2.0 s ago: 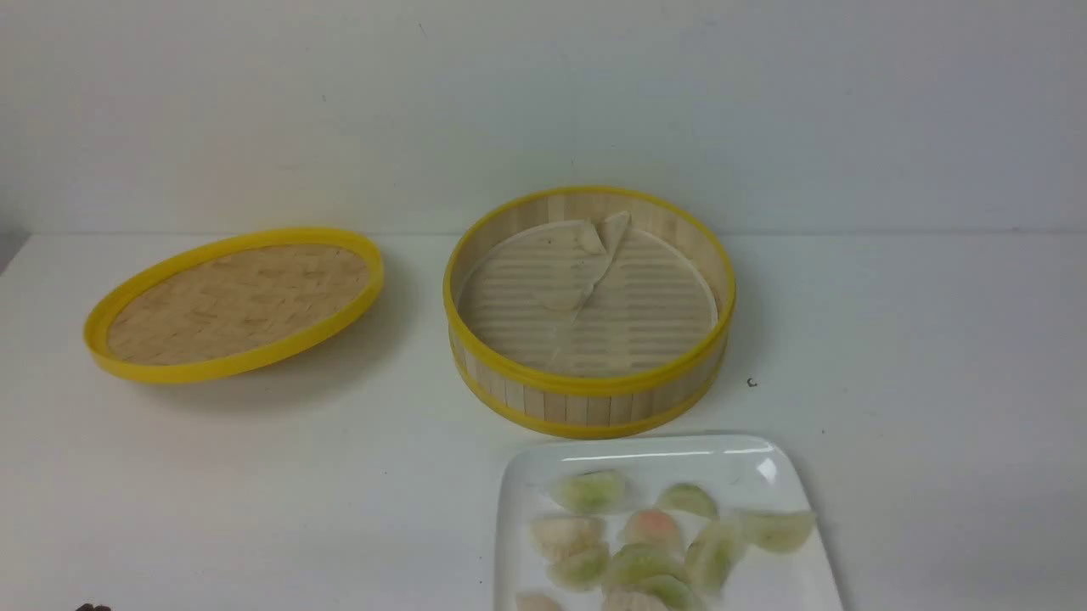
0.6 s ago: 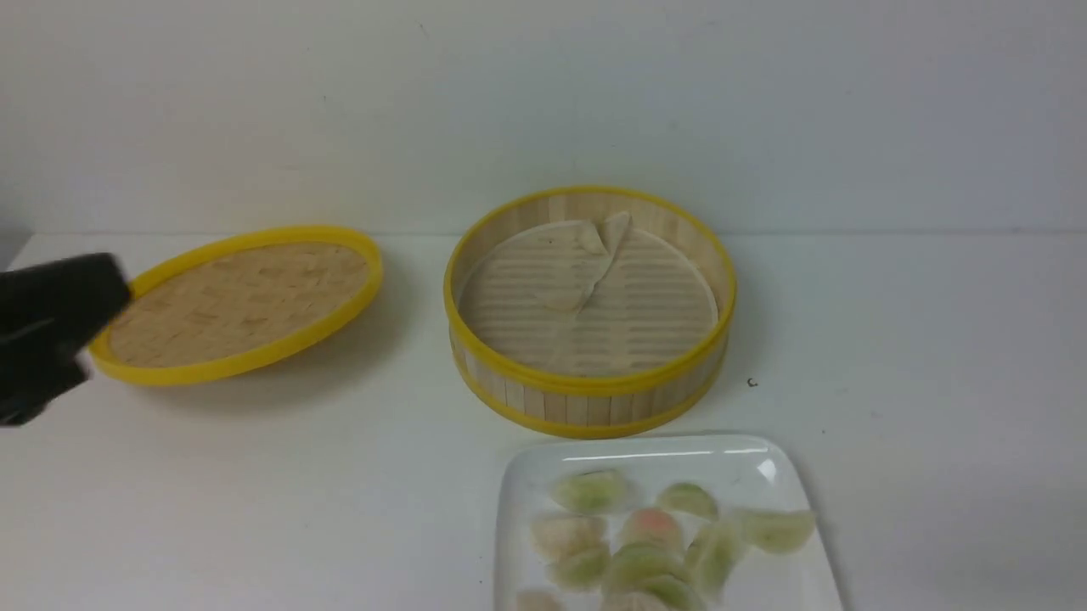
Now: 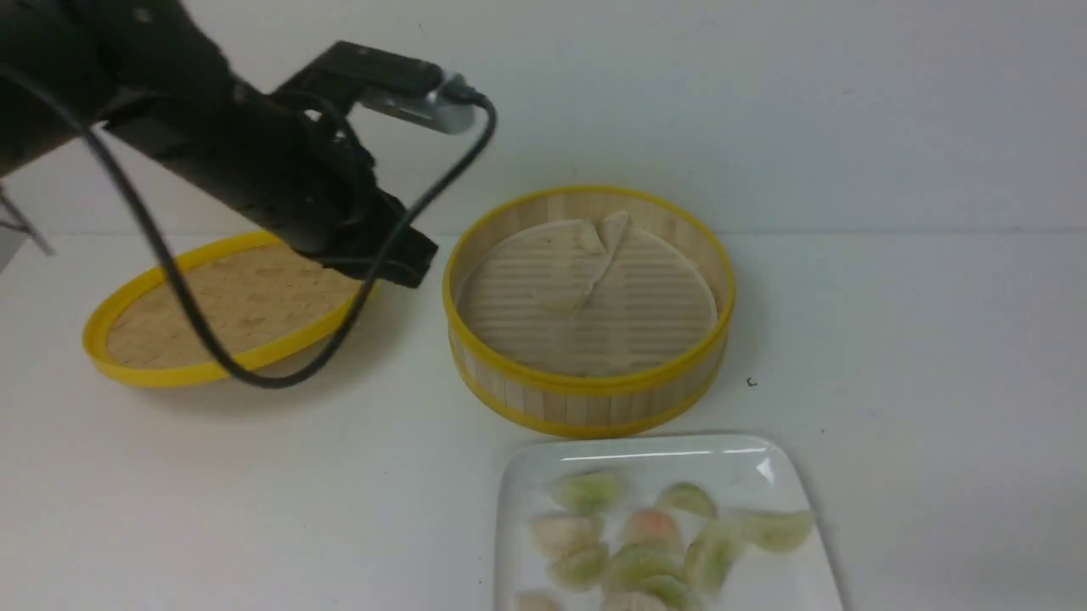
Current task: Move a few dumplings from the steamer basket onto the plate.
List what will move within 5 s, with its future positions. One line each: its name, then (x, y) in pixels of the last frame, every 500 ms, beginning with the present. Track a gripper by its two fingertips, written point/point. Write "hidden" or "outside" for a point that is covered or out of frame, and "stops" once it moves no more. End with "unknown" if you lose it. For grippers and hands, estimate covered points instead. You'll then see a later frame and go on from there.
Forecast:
robot's left gripper: (416, 273)/(416, 273) (534, 249)/(549, 263) (528, 280)/(567, 312) (543, 261)/(556, 269) (545, 309)/(561, 317) outside (649, 408)/(668, 422) (587, 205)/(591, 206) (546, 234)/(583, 246) (562, 200)/(600, 205) (569, 201)/(606, 208)

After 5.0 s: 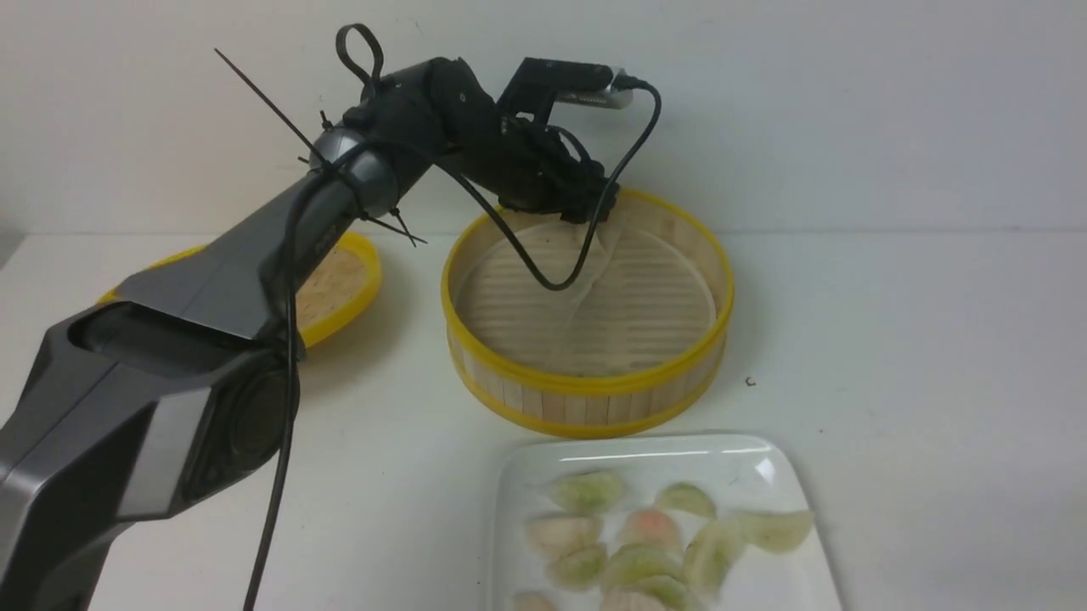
pale dumpling: (588, 236) (588, 236) (562, 239) (555, 239) hidden hidden (567, 241) (569, 242) hidden hidden hidden
yellow-rimmed bamboo steamer basket: (586, 311) (591, 311) (557, 314) (553, 315) (552, 316) (553, 315) (556, 314) (557, 314) (556, 314) (562, 304) (562, 304)
robot's left gripper: (569, 201)/(606, 208) (501, 266)/(501, 266) (442, 303)/(442, 303) (523, 230)/(523, 230) (538, 230)/(574, 239) (536, 226)/(579, 243) (554, 243)/(557, 244) (555, 177)/(555, 177) (547, 211)/(574, 229) (553, 222)/(577, 239) (560, 198)/(570, 205)

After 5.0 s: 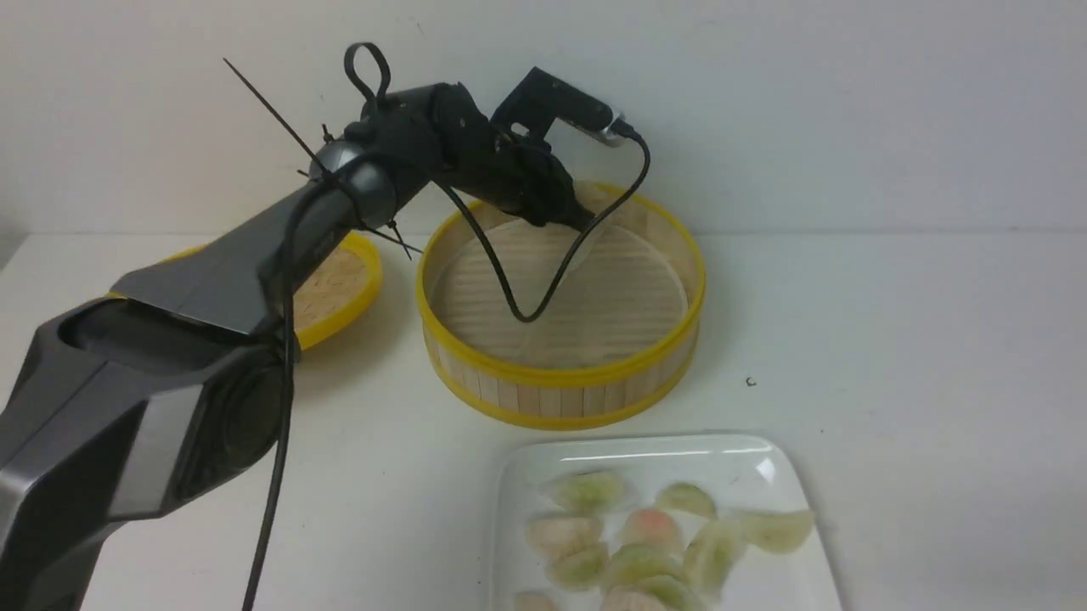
pale dumpling: hidden (569, 236) (554, 207) hidden hidden hidden hidden (735, 601) stops
robot's left gripper: (560, 198)/(570, 205) (543, 228)/(553, 235) (524, 209)/(537, 215) (613, 519)/(625, 532) (696, 577)/(715, 601) (659, 434)/(672, 445) (354, 181)/(354, 181) (214, 402)/(214, 402) (137, 432)/(137, 432) (52, 596)/(52, 596) outside

